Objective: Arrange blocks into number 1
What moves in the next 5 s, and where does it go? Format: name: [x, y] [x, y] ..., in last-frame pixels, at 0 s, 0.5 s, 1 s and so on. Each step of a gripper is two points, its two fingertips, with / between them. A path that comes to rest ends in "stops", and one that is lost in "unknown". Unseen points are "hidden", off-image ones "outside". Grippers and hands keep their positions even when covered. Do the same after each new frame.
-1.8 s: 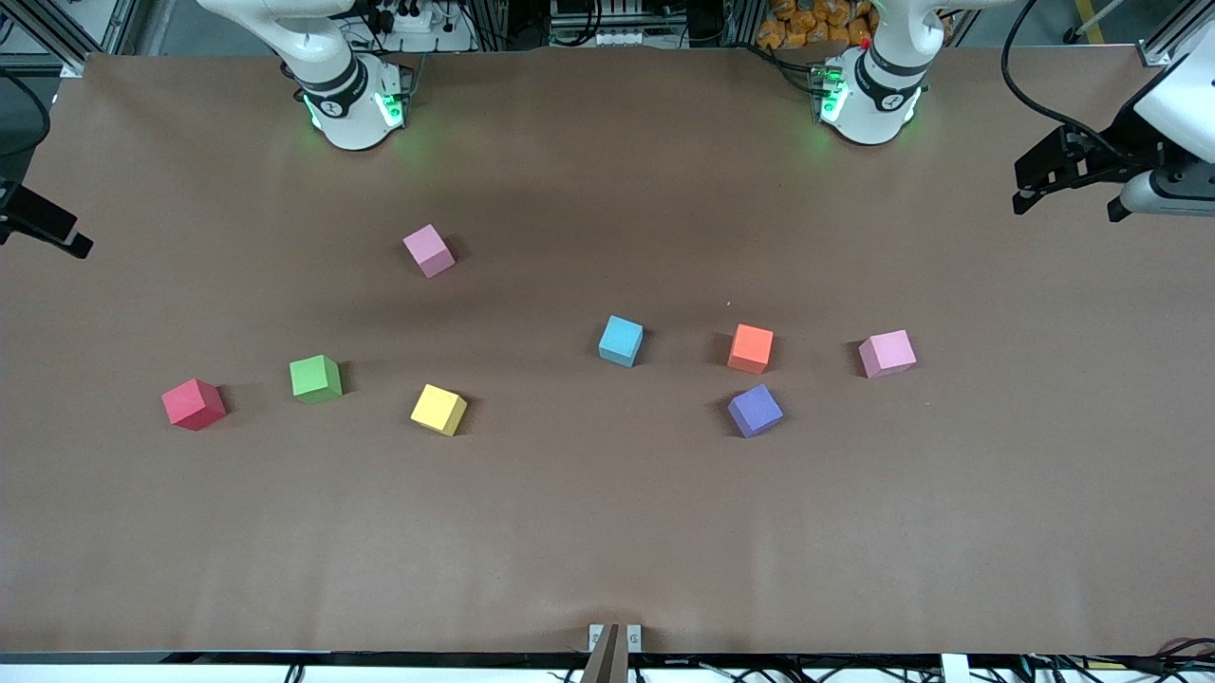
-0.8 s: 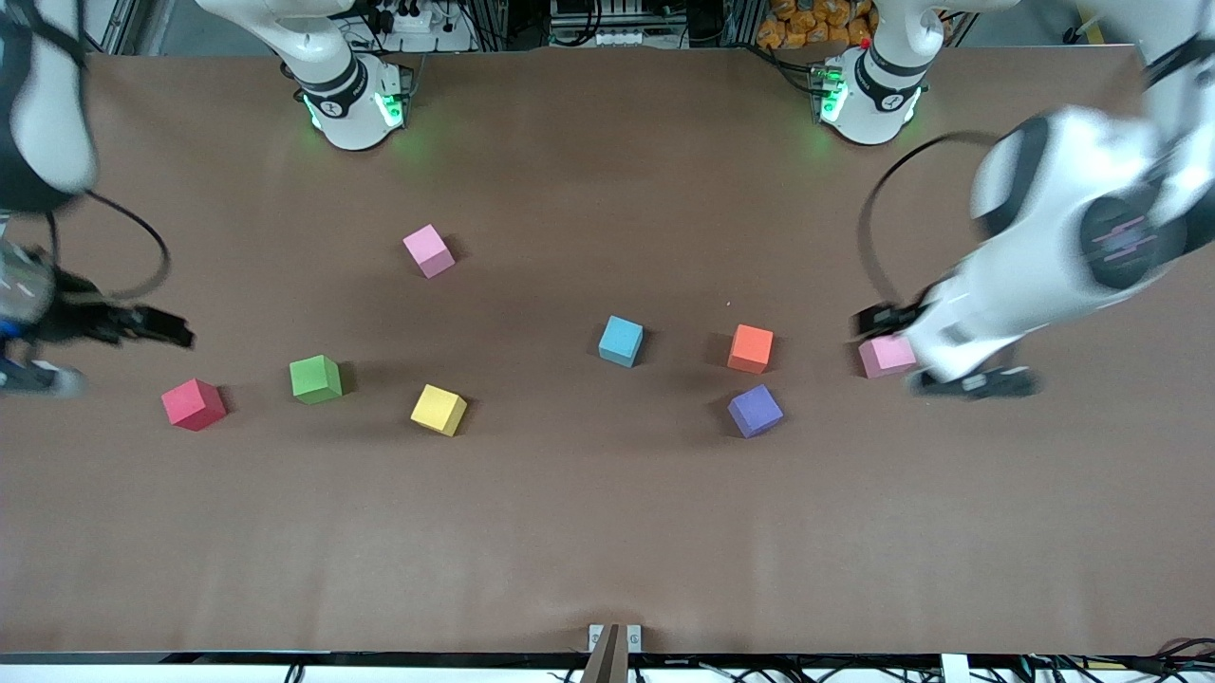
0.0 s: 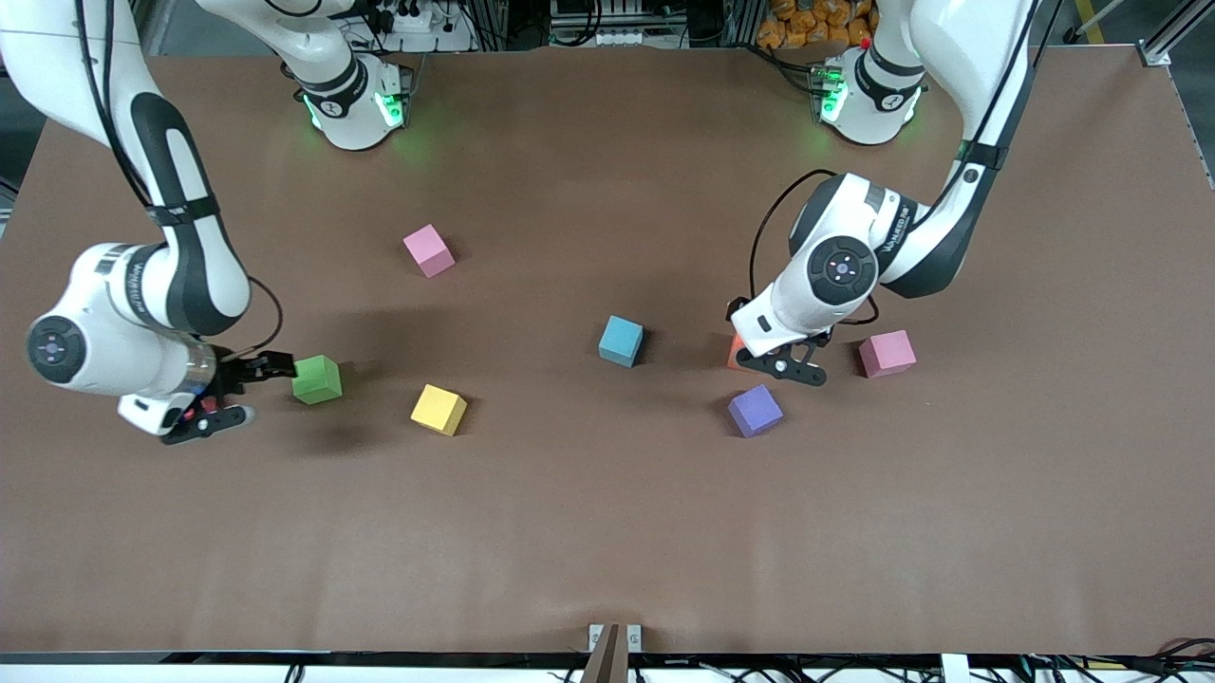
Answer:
orange block: [750, 349] hidden hidden hidden hidden hidden [626, 259] [574, 228] [555, 201] [551, 190] [554, 190]
green block: [315, 378] [315, 378] [315, 378] [315, 378] [312, 384] [324, 374] [333, 361] [336, 350] stops
robot's left gripper: [742, 326]/[795, 339] [728, 331]/[778, 346] [727, 332]/[776, 347] [724, 338]/[772, 352] [727, 344]/[758, 350] [679, 310]/[712, 310] [586, 232]/[618, 229] [553, 221]/[582, 218] [535, 194]/[564, 193] [534, 181]/[562, 183] [537, 183]/[565, 185]
robot's right gripper: [242, 388]/[292, 372] [272, 379]/[318, 365] [286, 385]/[332, 369] [294, 388]/[337, 373] [297, 389]/[328, 385] [308, 377]/[339, 383] [316, 353]/[348, 361] stops

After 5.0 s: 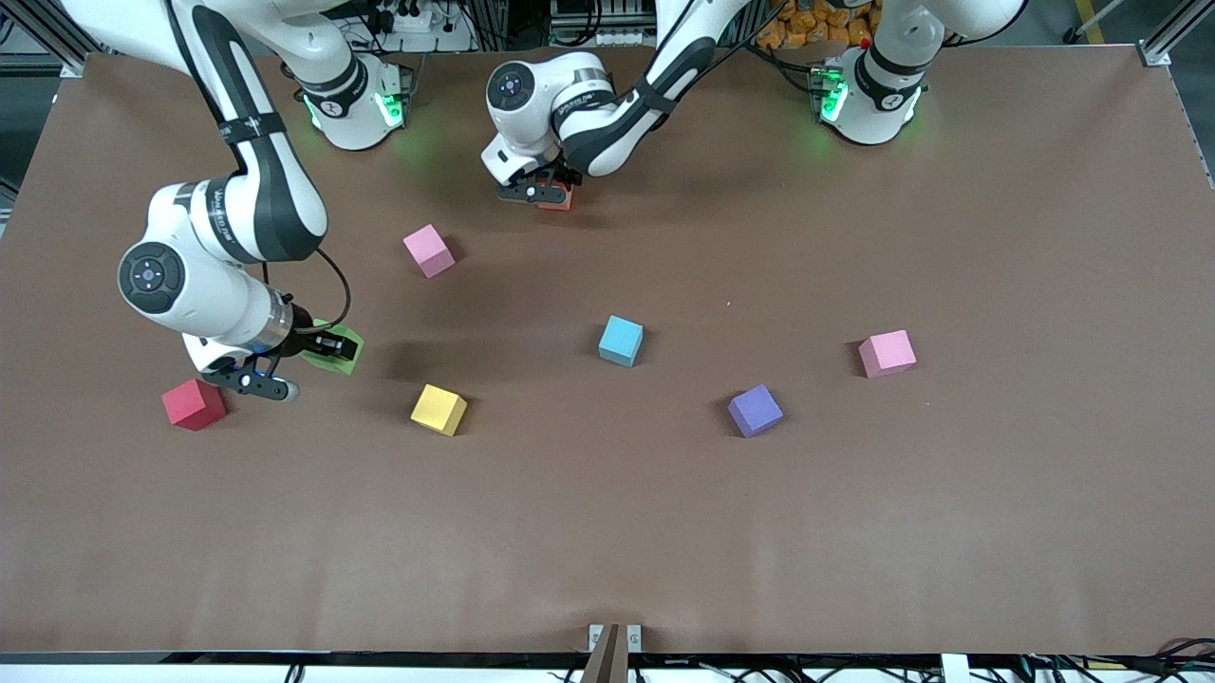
green block: [336, 349] [336, 349] [345, 344] [380, 325] [461, 295] [531, 261] [548, 232] [554, 223] [553, 219] [552, 218] hidden
robot's left gripper: [537, 183]/[565, 186] [538, 185]/[566, 187] [526, 185]/[570, 186] [537, 247]/[586, 234] [678, 378]/[711, 337] [725, 413]/[763, 379] [726, 417]/[768, 388] [735, 416]/[770, 395] [730, 416]/[759, 401] [704, 395]/[733, 382] [661, 369]/[692, 358]
robot's right gripper: [317, 346]/[350, 354] [319, 346]/[351, 354] [327, 342]/[359, 349] [363, 323]/[397, 328] [451, 304]/[483, 306] [517, 259]/[547, 261] [535, 235]/[564, 236] [539, 225]/[568, 225] [537, 221]/[566, 221] [527, 217]/[572, 217] [463, 258]/[511, 266]

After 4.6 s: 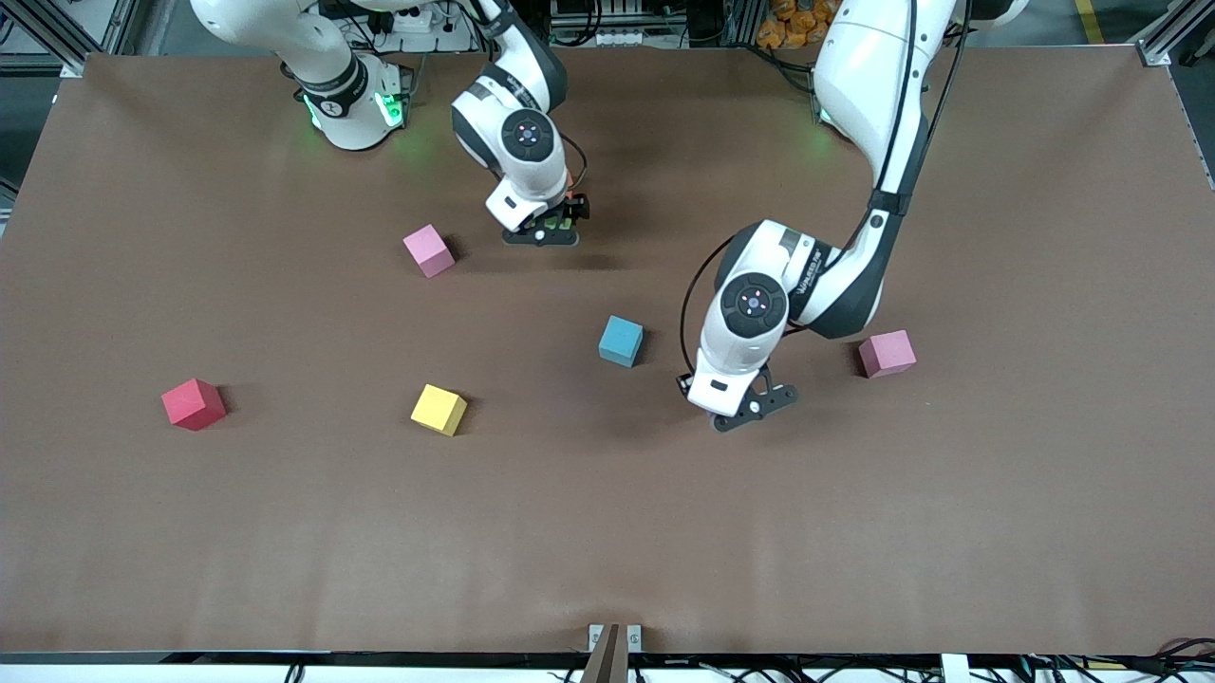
purple block: hidden hidden hidden [568, 290] [557, 274] [548, 261] [547, 257] stops
yellow block: [438, 410] [438, 410] [438, 410] [438, 410] [438, 410] [438, 410] [434, 412] [431, 414] [440, 402] [471, 366] [501, 329]
robot's left gripper: [699, 393]/[729, 380] [649, 361]/[680, 351] [573, 293]/[604, 290] [547, 280]/[578, 279] [537, 260]/[566, 262] [535, 254]/[563, 256] [533, 249]/[561, 251] [532, 246]/[559, 248] [524, 243]/[566, 246] [530, 290]/[579, 283] [606, 380]/[644, 346]
robot's right gripper: [525, 219]/[571, 220] [448, 269]/[496, 281] [375, 349]/[417, 374] [384, 404]/[423, 430] [400, 409]/[440, 432] [417, 404]/[459, 425] [422, 399]/[463, 418] [425, 402]/[452, 415] [407, 394]/[435, 406] [376, 359]/[406, 367] [457, 331]/[489, 332]

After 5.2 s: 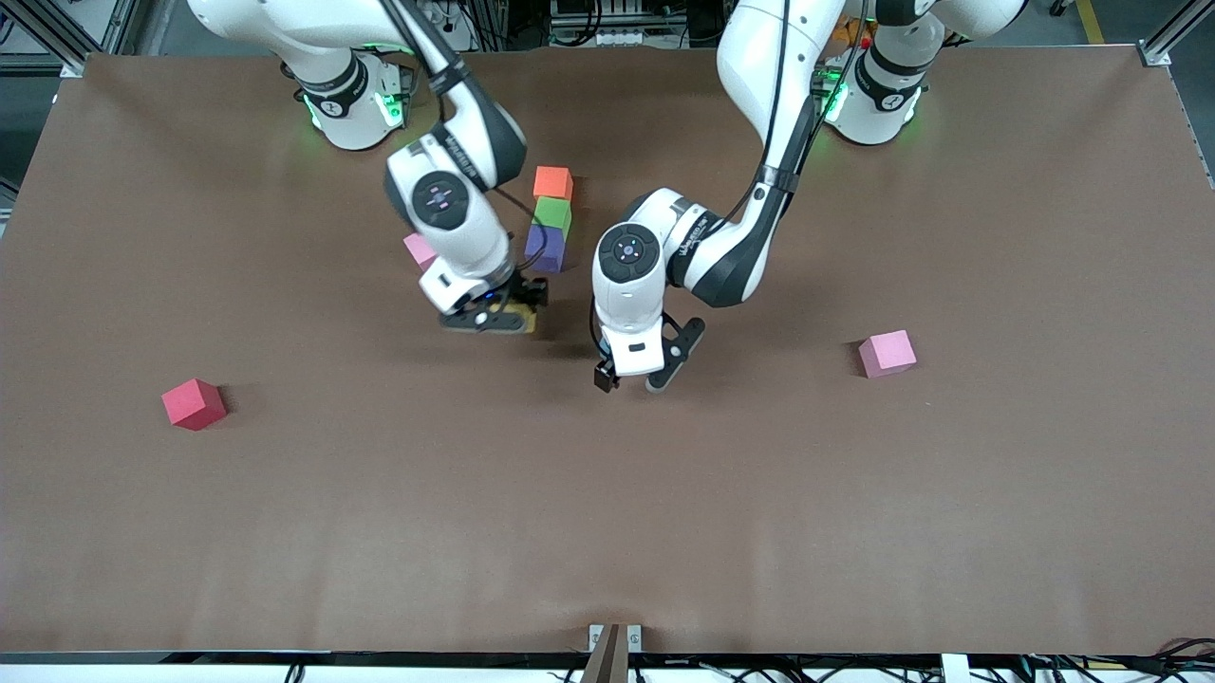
yellow block: [516, 311] [525, 298] [534, 286] [539, 281] [541, 279] [541, 279] [541, 279] [541, 279] hidden hidden hidden
robot's left gripper: [612, 383]/[642, 343] [612, 366]/[634, 324] [614, 364]/[635, 322] [621, 362]/[638, 328] [620, 363]/[635, 336] [614, 366]/[639, 347] [561, 337]/[591, 327] [547, 332]/[578, 325] [535, 329]/[566, 323] [528, 319]/[559, 315] [537, 335]/[568, 330]
robot's right gripper: [502, 307]/[534, 307] [522, 295]/[551, 295] [524, 283]/[552, 282] [530, 275]/[559, 274] [516, 277]/[563, 276] [455, 282]/[507, 280] [328, 322]/[388, 320] [198, 325]/[272, 320] [126, 309]/[199, 323] [70, 271]/[142, 289] [70, 268]/[142, 285]

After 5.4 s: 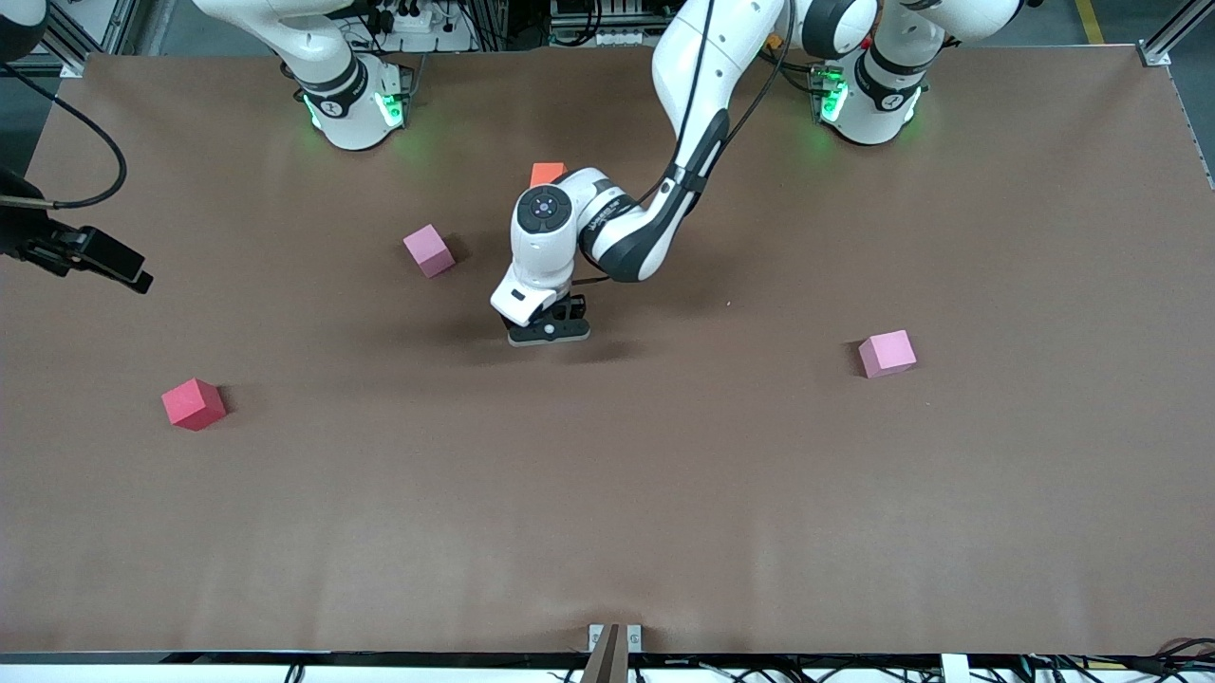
robot's left gripper: [525, 334]/[556, 331] [519, 331]/[550, 329] [515, 320]/[546, 318] [511, 320]/[557, 318] [511, 332]/[561, 326] [621, 409]/[674, 385] [792, 460]/[848, 429] [933, 441]/[992, 412] [991, 371]/[1060, 351] [999, 253]/[1076, 238] [1020, 274]/[1103, 262]
robot's right gripper: [73, 270]/[146, 286] [103, 305]/[174, 318] [99, 303]/[171, 308] [58, 277]/[131, 280] [46, 263]/[120, 267] stops

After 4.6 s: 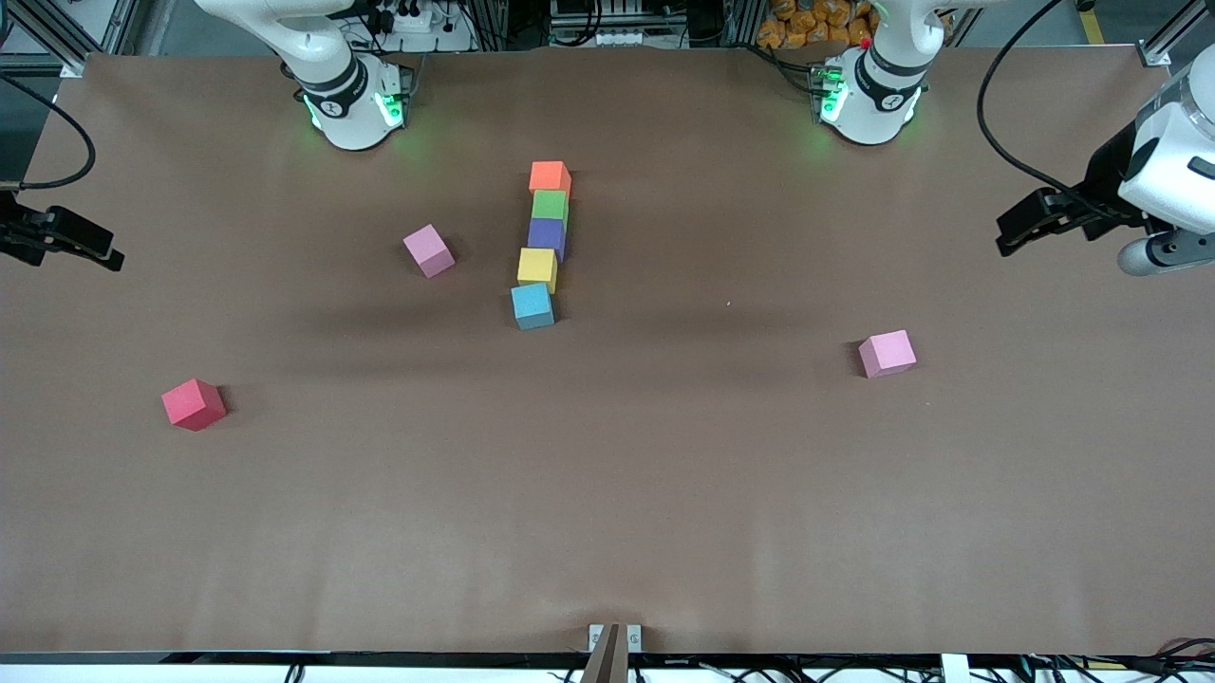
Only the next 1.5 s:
robot's left gripper: [1004, 250]/[1082, 235] [1018, 273]/[1102, 265] [1003, 273]/[1086, 269] [994, 269]/[1074, 266]

